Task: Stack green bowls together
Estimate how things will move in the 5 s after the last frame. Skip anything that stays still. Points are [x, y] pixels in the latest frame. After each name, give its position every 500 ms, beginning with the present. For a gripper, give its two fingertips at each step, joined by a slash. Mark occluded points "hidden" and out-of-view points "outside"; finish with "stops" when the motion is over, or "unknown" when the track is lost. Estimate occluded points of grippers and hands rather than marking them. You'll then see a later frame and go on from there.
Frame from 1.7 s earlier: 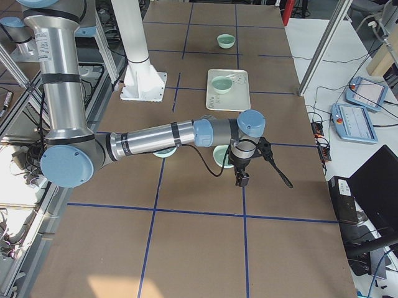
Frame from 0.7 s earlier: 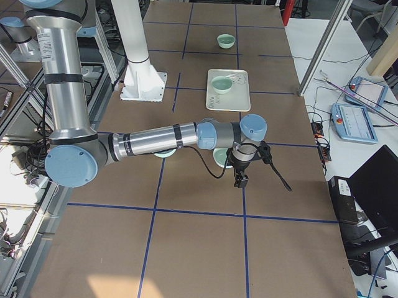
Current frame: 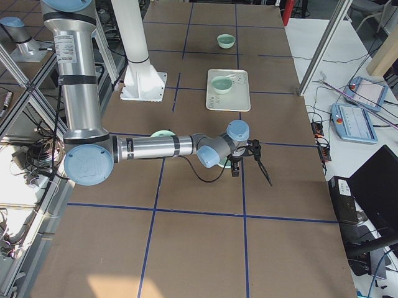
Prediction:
green bowl: [225, 156] [227, 152] [229, 147] [229, 133] [226, 111] [223, 89] [222, 78] [222, 81] hidden hidden hidden
robot's left gripper: outside outside outside outside outside outside outside outside outside [227, 4]/[226, 8] [225, 23]/[225, 29]
robot's right gripper: [232, 157]/[234, 173] [230, 158]/[230, 173] [228, 165]/[228, 168] [228, 129]/[228, 130] [221, 83]/[220, 84] [218, 79]/[218, 80] [218, 82]/[218, 83] [218, 84]/[218, 85] [220, 81]/[217, 88] [224, 76]/[220, 89] [225, 88]/[222, 102]

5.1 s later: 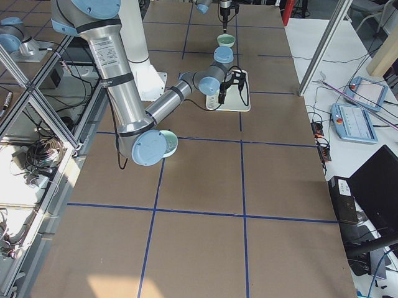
green bowl: [226, 41] [226, 41] [225, 42] [225, 48] [226, 59] [226, 70] [224, 73] [222, 76] stops
robot's left gripper: [225, 25]/[224, 31] [227, 30]/[226, 35] [225, 36]/[225, 38] [229, 40]/[229, 40] [227, 63]/[227, 63] [224, 70]/[224, 70] [222, 71]/[222, 71] [219, 72]/[219, 72] [219, 71]/[221, 73] [219, 61]/[222, 67] [233, 29]/[231, 34]
robot's right gripper: [225, 89]/[222, 103] [225, 89]/[222, 103] [225, 89]/[222, 103] [226, 90]/[223, 104] [229, 106]/[227, 121] [229, 110]/[228, 125] [229, 112]/[228, 127] [229, 112]/[228, 127] [229, 112]/[228, 127] [231, 112]/[230, 128] [244, 133]/[244, 150]

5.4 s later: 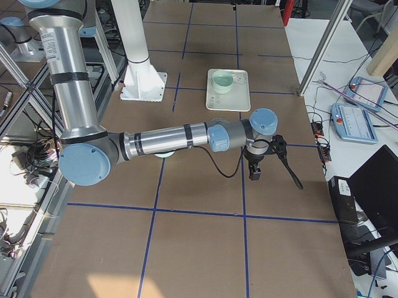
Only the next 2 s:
robot's left gripper: [239, 4]/[234, 9] outside outside outside outside
robot's right gripper: [247, 157]/[251, 177] [245, 175]/[250, 196] [243, 178]/[248, 199] stops

